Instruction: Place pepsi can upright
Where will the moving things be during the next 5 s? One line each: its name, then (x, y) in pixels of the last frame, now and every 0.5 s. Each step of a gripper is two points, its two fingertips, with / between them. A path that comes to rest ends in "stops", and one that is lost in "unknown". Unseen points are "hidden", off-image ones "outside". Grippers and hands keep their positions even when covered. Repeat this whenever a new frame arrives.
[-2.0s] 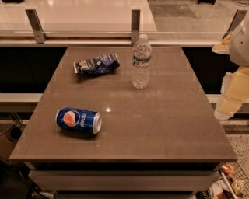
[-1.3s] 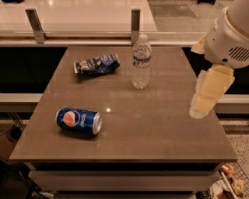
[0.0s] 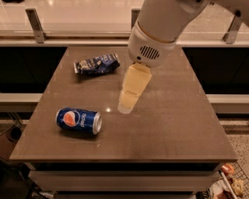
robot gripper: (124, 112)/(137, 52) (107, 114)/(124, 57) (90, 117)/(112, 62) (82, 120)/(105, 65) (75, 124)/(99, 70) (73, 121)/(97, 67) (69, 120)/(93, 68) (64, 126)/(90, 75) (65, 134)/(92, 83) (63, 136)/(88, 89) (62, 139)/(85, 95)

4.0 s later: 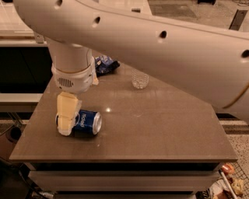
blue Pepsi can: (79, 121) (79, 121) (79, 121) (79, 121) (78, 122) (77, 123) (79, 118) (81, 112) (88, 103) (96, 95) (101, 88)
robot gripper: (65, 134)/(92, 83) (63, 136)/(88, 89) (62, 139)/(85, 95) (64, 137)/(79, 104) (68, 132)/(74, 110) (67, 132)/(73, 111) (70, 128)/(75, 107) (73, 121)/(78, 101) (80, 112)/(85, 92) (89, 103)/(94, 84) (95, 97)/(100, 78)

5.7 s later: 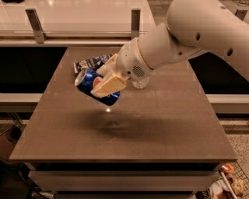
blue Pepsi can: (98, 87) (95, 91) (93, 98) (92, 98) (90, 96) (88, 97) (82, 99) (77, 100) (72, 101) (72, 103) (72, 106)
robot gripper: (93, 95)/(97, 75) (91, 99)/(95, 77) (89, 105)/(93, 83) (87, 105)/(93, 84) (86, 103)/(93, 82) (84, 104)/(92, 84) (77, 106)/(86, 87) (72, 107)/(82, 88) (67, 107)/(77, 89) (67, 110)/(77, 92) (66, 113)/(76, 94)

